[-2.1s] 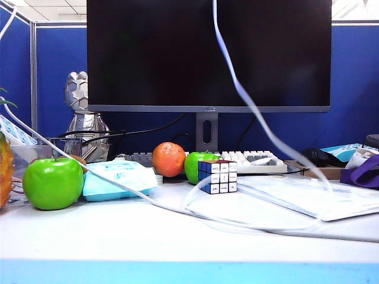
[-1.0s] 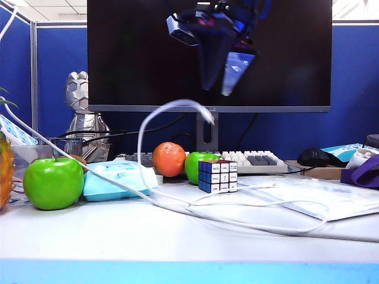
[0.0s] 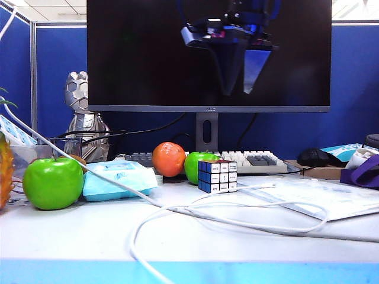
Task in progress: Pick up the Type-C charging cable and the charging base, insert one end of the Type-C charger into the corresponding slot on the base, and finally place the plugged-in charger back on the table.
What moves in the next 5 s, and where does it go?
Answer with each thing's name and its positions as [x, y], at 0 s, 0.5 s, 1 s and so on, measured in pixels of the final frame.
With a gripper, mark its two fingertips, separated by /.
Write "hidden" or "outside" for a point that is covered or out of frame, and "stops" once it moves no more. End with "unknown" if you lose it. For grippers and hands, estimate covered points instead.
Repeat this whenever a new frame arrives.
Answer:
white charging cable: [213, 220] [213, 220] [213, 220] [213, 220] [213, 221] [212, 220] [192, 204] [141, 162] [129, 159] [124, 154] [153, 137]
robot's right gripper: [223, 95]/[245, 94] [251, 103]/[270, 100] [258, 161]/[264, 158] [254, 179]/[259, 173] [266, 198]/[269, 194] [262, 198]/[267, 191] [253, 194]/[254, 194] [188, 78]/[190, 80] [172, 41]/[173, 43] outside outside

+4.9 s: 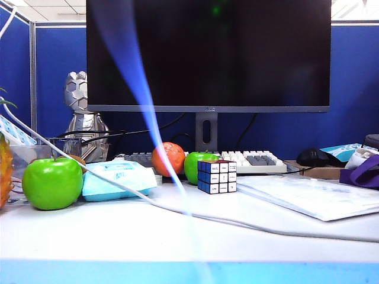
white charging cable: [157, 136] [120, 141] [110, 139] [106, 137] [101, 137] [97, 137] [225, 137] [259, 137] [263, 138] [263, 139] [260, 140]
white charger block: hidden hidden hidden hidden hidden hidden hidden [169, 34] [198, 123] [227, 165] [235, 188]
robot's left gripper: outside outside outside outside outside outside outside [178, 36]/[187, 35] [204, 143]/[212, 143] [246, 197]/[253, 193] [240, 211]/[256, 206]

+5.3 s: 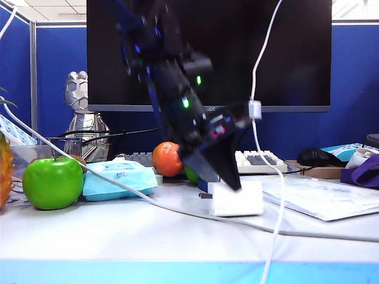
white charging cable: [257, 141] [252, 141] [249, 141] [251, 141] [252, 141] [251, 141] [250, 141] [249, 141] stops
white charger block: [235, 198] [235, 198] [235, 198] [228, 194] [213, 188] [200, 184] [196, 186] [201, 189] [220, 192] [239, 193] [244, 193]
robot's left gripper: [228, 192]/[246, 194] [215, 165]/[237, 170] [237, 168]/[259, 164] [224, 184]/[247, 193] [207, 168]/[227, 183] [188, 152]/[208, 170] [184, 131]/[205, 145] [178, 168]/[199, 184] [194, 189]/[218, 198] [223, 184]/[243, 188] [240, 174]/[257, 180]

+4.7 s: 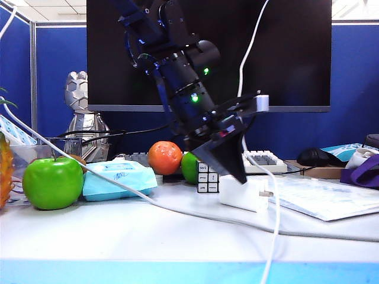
white charging cable: [244, 141] [247, 141] [248, 141] [249, 141] [247, 141] [243, 141] [239, 141] [244, 141] [260, 141] [277, 141] [278, 141]
white charger block: [244, 193] [244, 193] [247, 194] [249, 194] [250, 194] [252, 194] [250, 194] [242, 194] stops
robot's left gripper: [235, 180]/[251, 185] [237, 178]/[264, 175] [231, 190]/[268, 170] [232, 193]/[270, 169] [240, 192]/[278, 166] [249, 209]/[284, 183] [237, 208]/[273, 186] [220, 207]/[256, 188] [239, 137]/[277, 104] [213, 150]/[253, 130] [228, 185]/[276, 176]

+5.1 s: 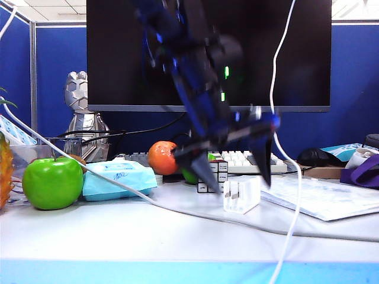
white charging cable: [277, 141] [271, 141] [267, 141] [266, 141] [262, 141] [261, 141] [260, 141] [258, 141] [256, 141] [251, 140] [234, 137]
white charger block: [242, 194] [215, 179] [176, 159] [190, 189] [191, 192] [191, 192] [191, 192] [192, 192] [197, 174] [203, 148] hidden
robot's left gripper: [229, 194]/[277, 186] [231, 202]/[246, 201] [174, 159]/[183, 167] [179, 176]/[207, 203] [194, 164]/[223, 174] [175, 174]/[204, 170] [184, 179]/[212, 177] [187, 198]/[214, 199] [198, 200]/[217, 203] [207, 141]/[224, 138] outside

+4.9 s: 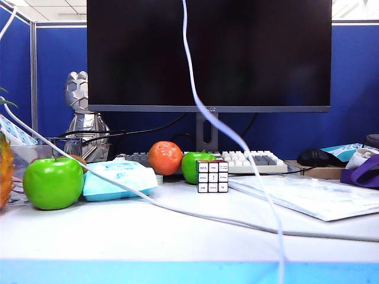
white charging cable: [237, 137] [216, 132] [223, 130] [226, 130] [226, 130] [224, 130] stops

